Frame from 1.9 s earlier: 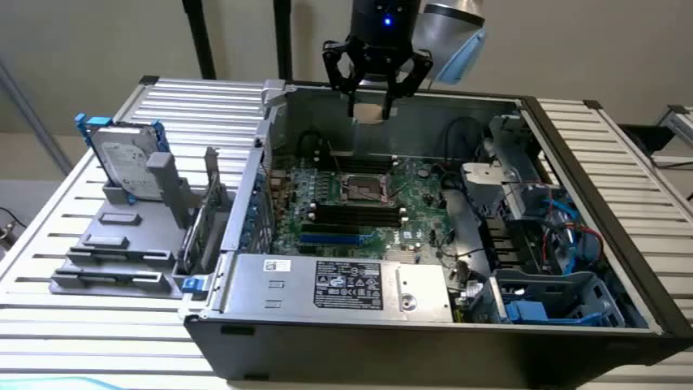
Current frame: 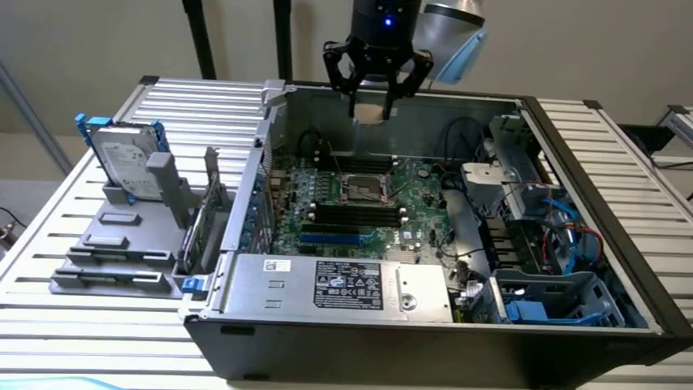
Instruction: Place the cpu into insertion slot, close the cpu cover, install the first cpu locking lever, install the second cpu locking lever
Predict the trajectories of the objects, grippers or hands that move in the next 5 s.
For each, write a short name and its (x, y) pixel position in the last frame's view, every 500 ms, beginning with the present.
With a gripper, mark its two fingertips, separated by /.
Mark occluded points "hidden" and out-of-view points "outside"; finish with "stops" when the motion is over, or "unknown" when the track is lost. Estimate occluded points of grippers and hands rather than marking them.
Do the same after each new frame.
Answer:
silver square CPU: (368, 113) (370, 116) (372, 120) (375, 124) stops
gripper: (382, 116)/(352, 114) (385, 119)/(355, 116) (388, 124)/(359, 122) (388, 127)/(359, 125) (388, 128)/(359, 124) (388, 129)/(359, 124) (389, 130)/(360, 124) stops

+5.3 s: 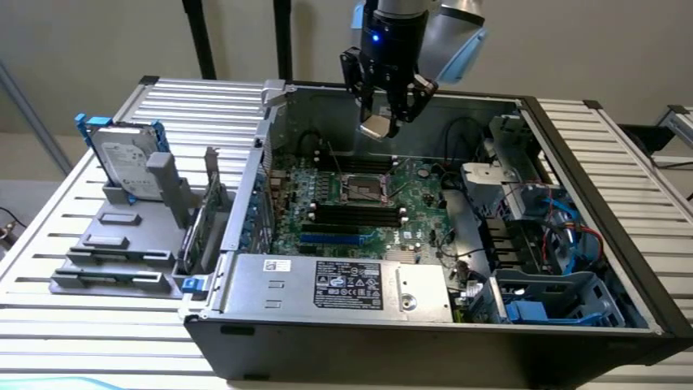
silver square CPU: (376, 127) (376, 127) (377, 128) (377, 129) (377, 129) (378, 130) (378, 132) (378, 133) (379, 135) (379, 138) (378, 141)
gripper: (391, 134)/(366, 122) (391, 135)/(368, 122) (391, 136)/(370, 122) (391, 137)/(371, 122) (390, 138)/(373, 122) (390, 139)/(375, 123) (389, 141)/(376, 124) (388, 143)/(378, 126) (387, 145)/(379, 128) (386, 148)/(381, 129) (384, 151)/(382, 133)

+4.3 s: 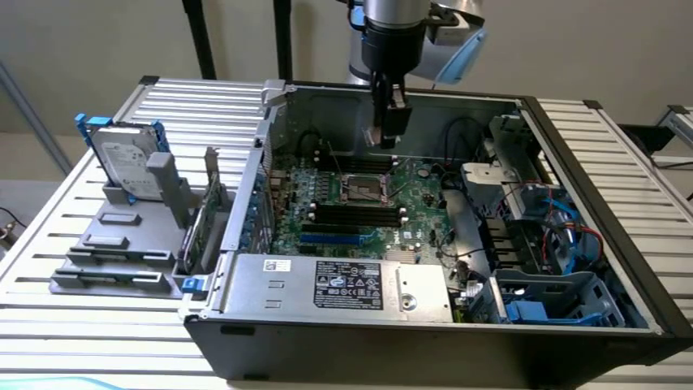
silver square CPU: (379, 136) (378, 140) (378, 143) (377, 146) (375, 152) (373, 158) (373, 162) (372, 166) (371, 169) stops
gripper: (387, 147)/(380, 129) (385, 149)/(381, 131) (383, 153)/(382, 135) (380, 158)/(378, 140) (378, 163)/(376, 144) (377, 168)/(376, 149) (376, 172)/(375, 154) (375, 176)/(374, 156) (374, 178)/(373, 159) (374, 181)/(372, 161) (372, 184)/(371, 165)

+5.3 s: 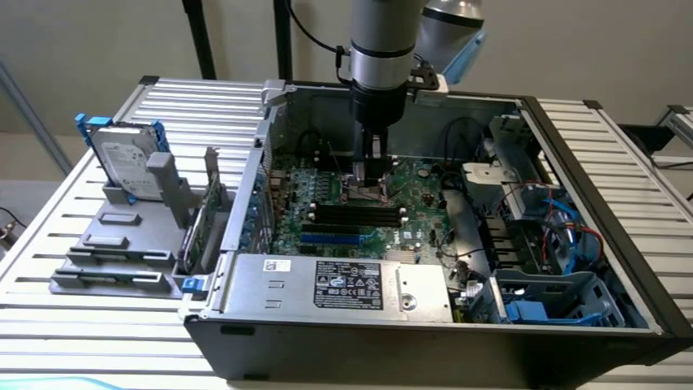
gripper: (371, 185)/(370, 166) (368, 186)/(367, 167) (367, 189)/(367, 169) (367, 192)/(366, 173) (366, 194)/(366, 174) stops

